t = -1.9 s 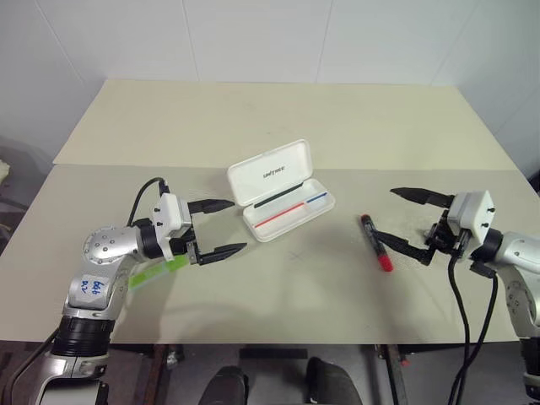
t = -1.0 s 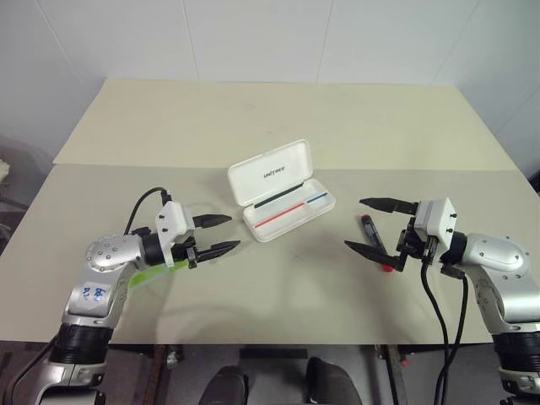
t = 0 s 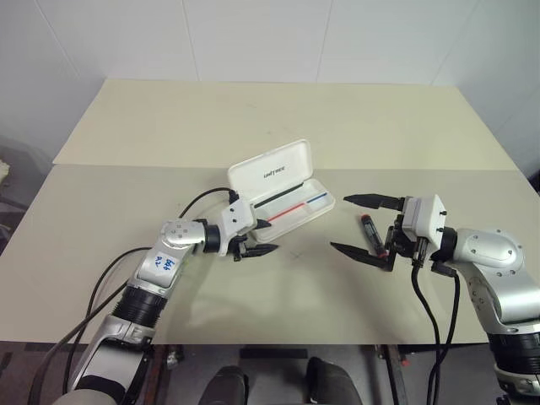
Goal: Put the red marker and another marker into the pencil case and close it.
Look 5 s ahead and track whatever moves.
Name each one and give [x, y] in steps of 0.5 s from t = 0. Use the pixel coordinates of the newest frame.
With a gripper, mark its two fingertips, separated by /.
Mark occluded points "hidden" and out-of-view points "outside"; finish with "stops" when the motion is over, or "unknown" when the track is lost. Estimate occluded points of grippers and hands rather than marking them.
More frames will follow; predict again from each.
white pencil case: [280, 191] [280, 190] [289, 199] [297, 208] [301, 220] [301, 222] [301, 224] [299, 224] stops
black marker with red cap: [376, 243] [376, 243] [377, 244] [377, 244] [377, 244] [377, 244] [376, 243] [375, 242] [373, 242] [379, 232] [398, 196]
green highlighter: [158, 272] hidden hidden hidden hidden hidden [156, 274] [154, 275] [152, 276] [152, 277] [149, 281]
left gripper: [272, 224]/[279, 246] [277, 228]/[282, 249] [277, 237]/[280, 252] [277, 247]/[278, 256] [276, 256]/[277, 269] [281, 259]/[282, 285] [280, 257]/[281, 291] [257, 238]/[261, 273] [235, 219]/[240, 255] [223, 208]/[231, 245] [218, 207]/[227, 244]
right gripper: [343, 198]/[330, 243] [344, 201]/[334, 246] [344, 196]/[334, 242] [344, 190]/[333, 238] [343, 188]/[332, 236] [340, 188]/[330, 237] [343, 192]/[330, 237] [361, 210]/[343, 239] [380, 227]/[355, 241] [383, 225]/[370, 228] [401, 192]/[389, 196]

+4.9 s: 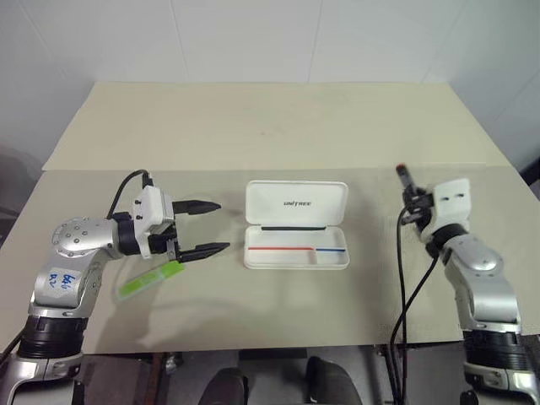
black marker with red cap: [413, 192] [341, 213] [325, 220] [309, 228] [296, 234] stops
green highlighter: [149, 280] [145, 283] [143, 285] [142, 287] [138, 290] [143, 287] [148, 285] [173, 260] [222, 242] [261, 244] [274, 251]
left gripper: [221, 206]/[230, 244] [205, 212]/[215, 246] [204, 216]/[214, 250] [202, 220]/[213, 254] [191, 230]/[202, 262] [171, 251]/[182, 275] [151, 272]/[161, 288] [168, 255]/[175, 270] [218, 236]/[222, 253] [257, 237]/[260, 254] [270, 237]/[273, 262]
right gripper: [418, 188]/[404, 191] [334, 205]/[331, 218] [313, 206]/[312, 231] [293, 207]/[294, 244] [289, 208]/[294, 256] [305, 209]/[307, 256] [320, 210]/[320, 257] [328, 211]/[326, 257] [332, 214]/[328, 260] [340, 218]/[333, 264] [345, 219]/[335, 264]

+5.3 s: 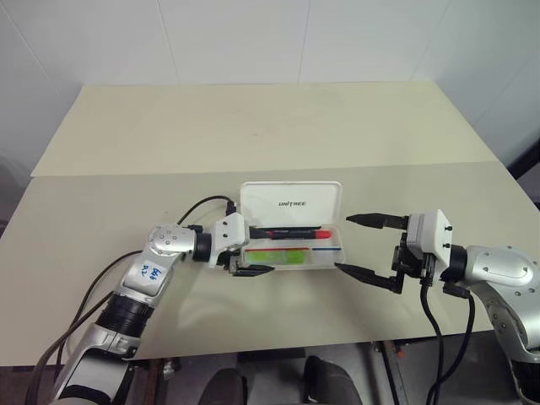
small purple eraser: hidden hidden [417, 229] [414, 229] [409, 227] [389, 223] [343, 237] [319, 249] stops
left gripper: [272, 235]/[275, 268] [276, 232]/[280, 274] [251, 227]/[253, 271] [229, 219]/[232, 263] [220, 215]/[224, 258] [220, 215]/[225, 258] [224, 222]/[228, 266] [235, 234]/[239, 279] [237, 233]/[240, 278] [235, 228]/[239, 273] [221, 219]/[229, 261]
right gripper: [345, 219]/[334, 263] [354, 213]/[337, 252] [426, 210]/[389, 225] [436, 218]/[401, 224] [412, 216]/[395, 220] [384, 213]/[376, 218] [332, 230]/[330, 240] [308, 243]/[307, 255] [307, 240]/[306, 258] [311, 231]/[309, 262] [345, 220]/[338, 257]

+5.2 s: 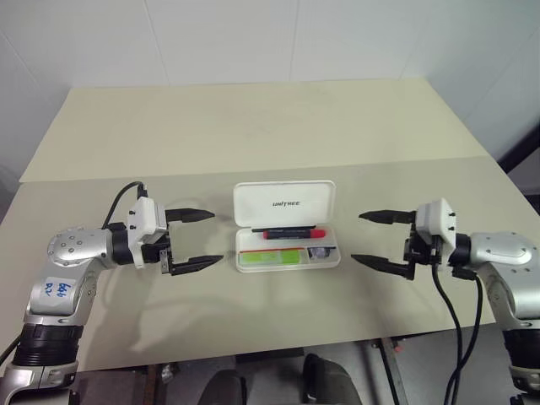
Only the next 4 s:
white pencil case: [285, 226] [285, 226] [291, 226] [292, 233] [293, 246] [294, 252] stops
left gripper: [215, 215]/[224, 256] [212, 222]/[215, 232] [231, 207]/[232, 210] [248, 195]/[249, 199] [271, 225]/[271, 229] [284, 248]/[284, 251] [288, 248]/[288, 252] [288, 244]/[288, 247] [278, 230]/[278, 234]
right gripper: [359, 216]/[350, 255] [367, 216]/[359, 257] [366, 218]/[359, 260] [360, 215]/[352, 257] [359, 212]/[349, 253] [358, 209]/[346, 250] [352, 207]/[339, 249] [346, 205]/[333, 246] [340, 202]/[329, 243]

